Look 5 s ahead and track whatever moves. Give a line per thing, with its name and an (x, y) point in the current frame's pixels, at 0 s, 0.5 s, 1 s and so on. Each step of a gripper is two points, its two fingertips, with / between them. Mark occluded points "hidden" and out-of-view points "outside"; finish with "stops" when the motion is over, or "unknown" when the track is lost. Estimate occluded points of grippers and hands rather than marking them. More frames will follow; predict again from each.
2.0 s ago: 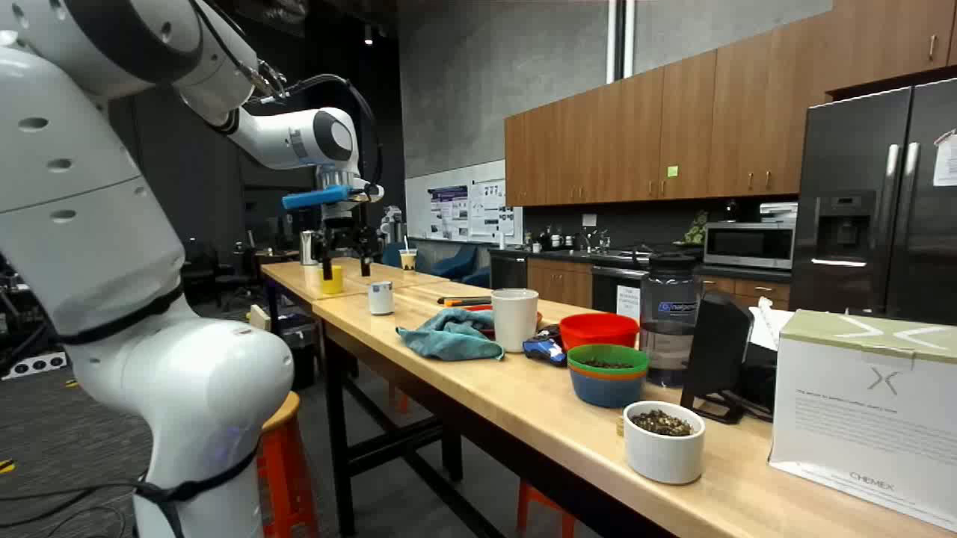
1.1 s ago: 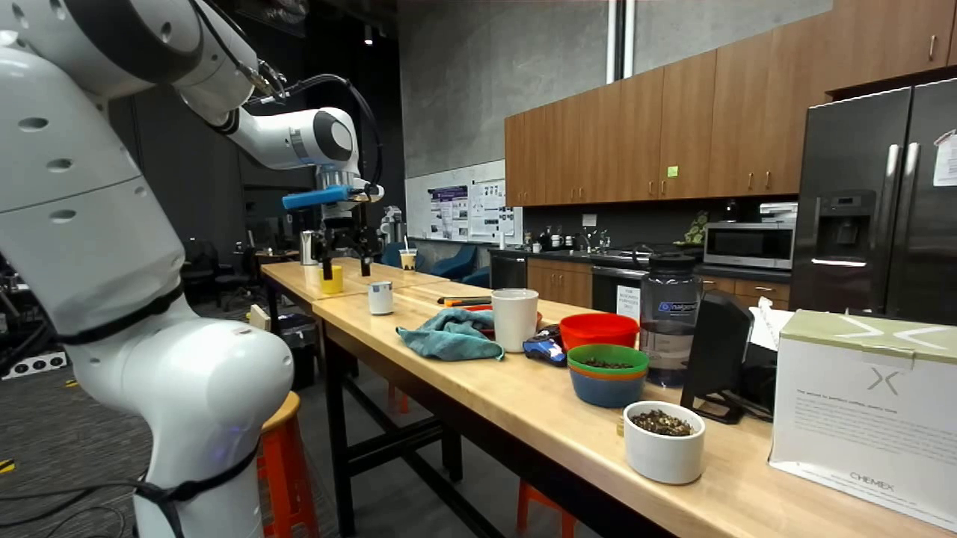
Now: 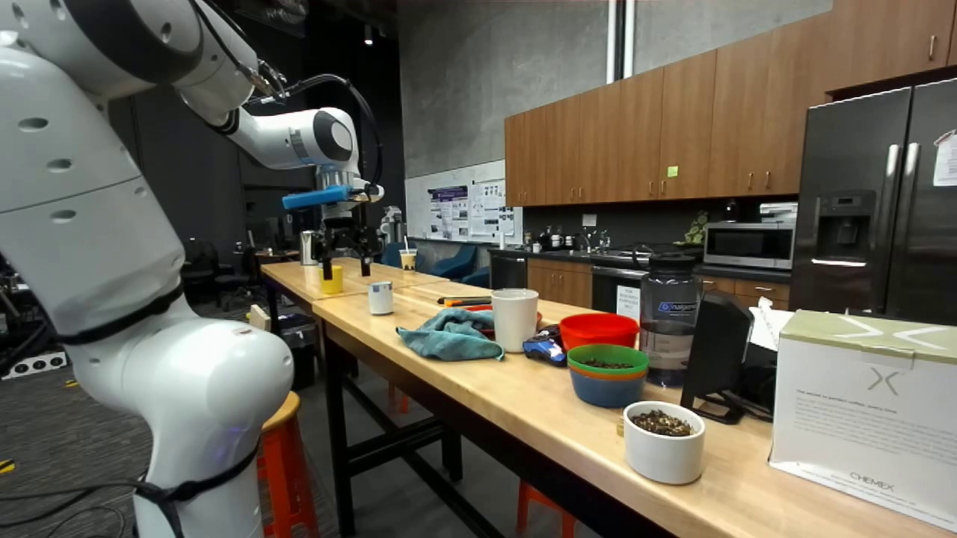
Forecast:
gripper: (366, 277)/(331, 280) (366, 277)/(331, 280) (366, 277)/(332, 279) (371, 274)/(334, 277) (374, 269)/(336, 273) (388, 267)/(351, 271) (402, 263)/(365, 268) (385, 257)/(347, 262) (364, 269)/(324, 274) (359, 283)/(317, 288) (352, 294)/(309, 296)

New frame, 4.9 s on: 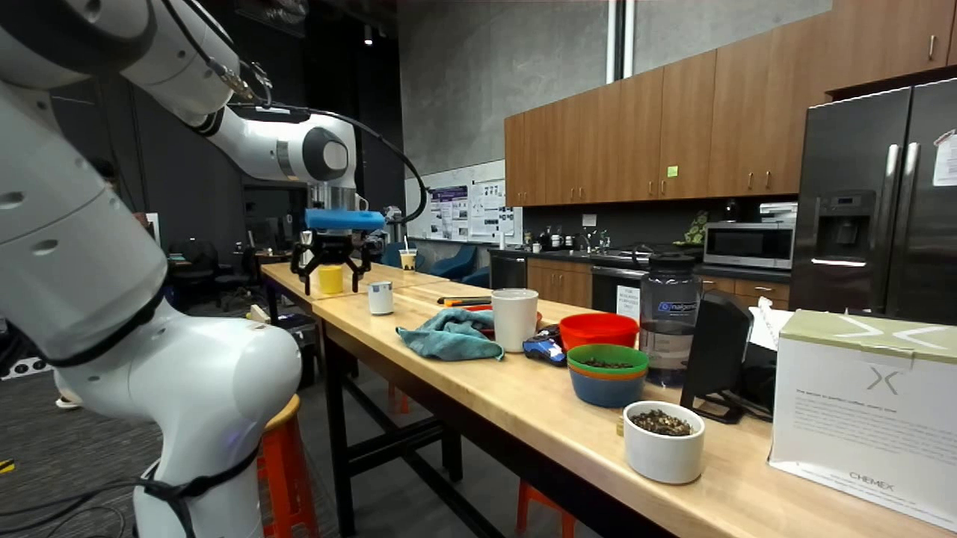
gripper: (354, 292)/(311, 295) (344, 302)/(299, 300) (346, 310)/(301, 306) (353, 312)/(309, 307) (359, 317)/(316, 310) (365, 320)/(323, 312) (367, 323)/(325, 314) (379, 318)/(339, 309) (386, 318)/(346, 309) (393, 324)/(354, 314) (407, 317)/(367, 311)

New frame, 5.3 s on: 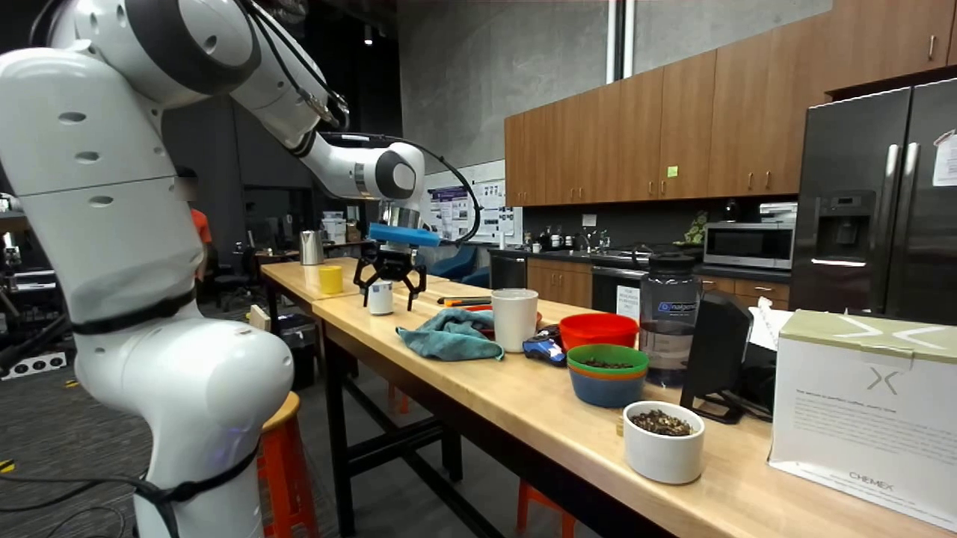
gripper: (407, 311)/(368, 307) (403, 314)/(363, 310) (401, 321)/(361, 318) (400, 322)/(362, 320) (396, 331)/(358, 328) (392, 334)/(353, 330) (389, 331)/(351, 326) (384, 329)/(345, 321) (381, 329)/(342, 318) (388, 326)/(350, 315) (391, 325)/(354, 314)

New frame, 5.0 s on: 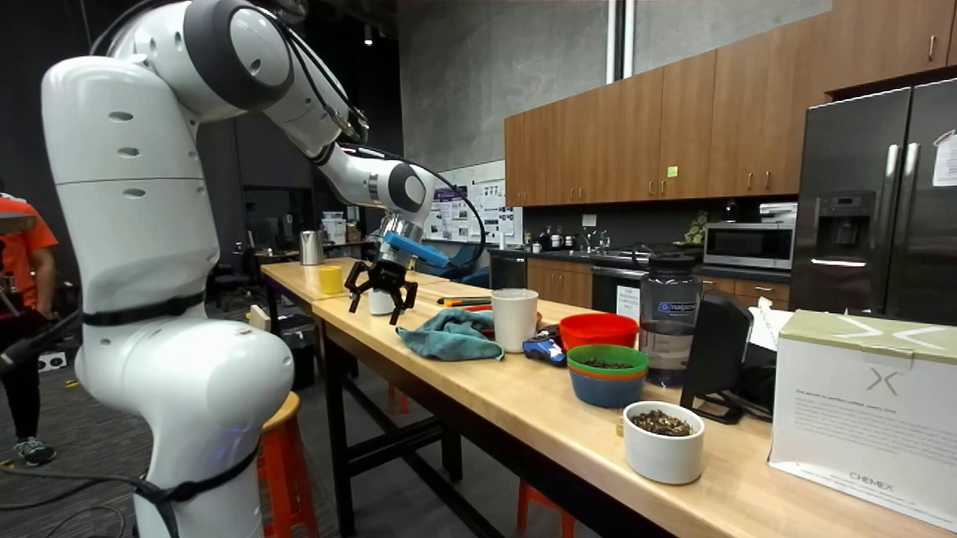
gripper: (391, 325)/(354, 314) (400, 321)/(364, 314) (408, 317)/(373, 312) (410, 316)/(376, 313) (414, 320)/(381, 317) (416, 323)/(383, 321) (416, 327)/(383, 325) (414, 330)/(381, 329) (413, 332)/(379, 332) stops

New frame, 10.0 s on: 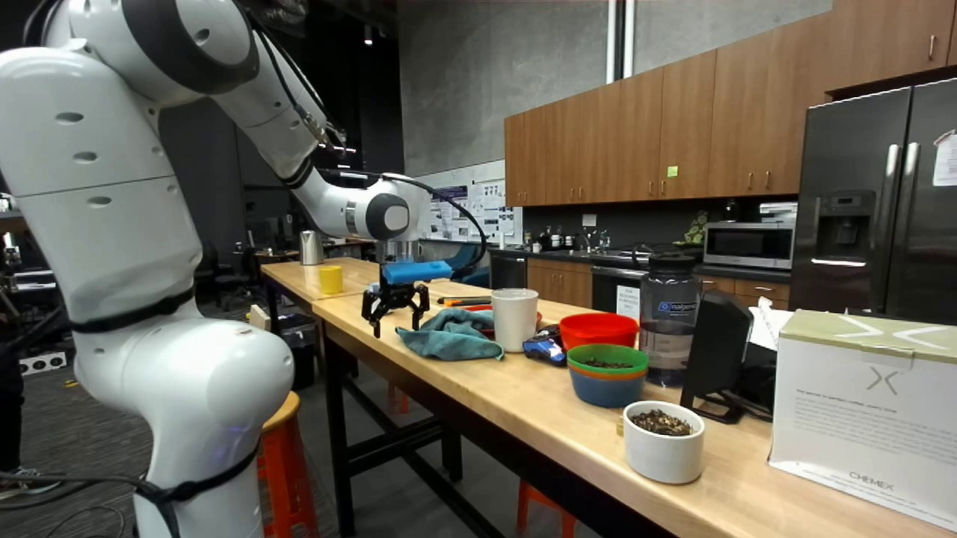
teal towel: (450, 339) (450, 339) (450, 339) (449, 340) (446, 340) (436, 319) (422, 291) (426, 286) (435, 281) (444, 275) (447, 273)
gripper: (414, 331)/(379, 337) (410, 334)/(375, 340) (403, 340)/(380, 344) (392, 344)/(390, 344) (391, 341)/(391, 342) (404, 274)/(404, 275) (408, 229)/(408, 229) (420, 225)/(420, 225) (432, 214)/(432, 214) (436, 206)/(436, 206) (447, 201)/(447, 201)

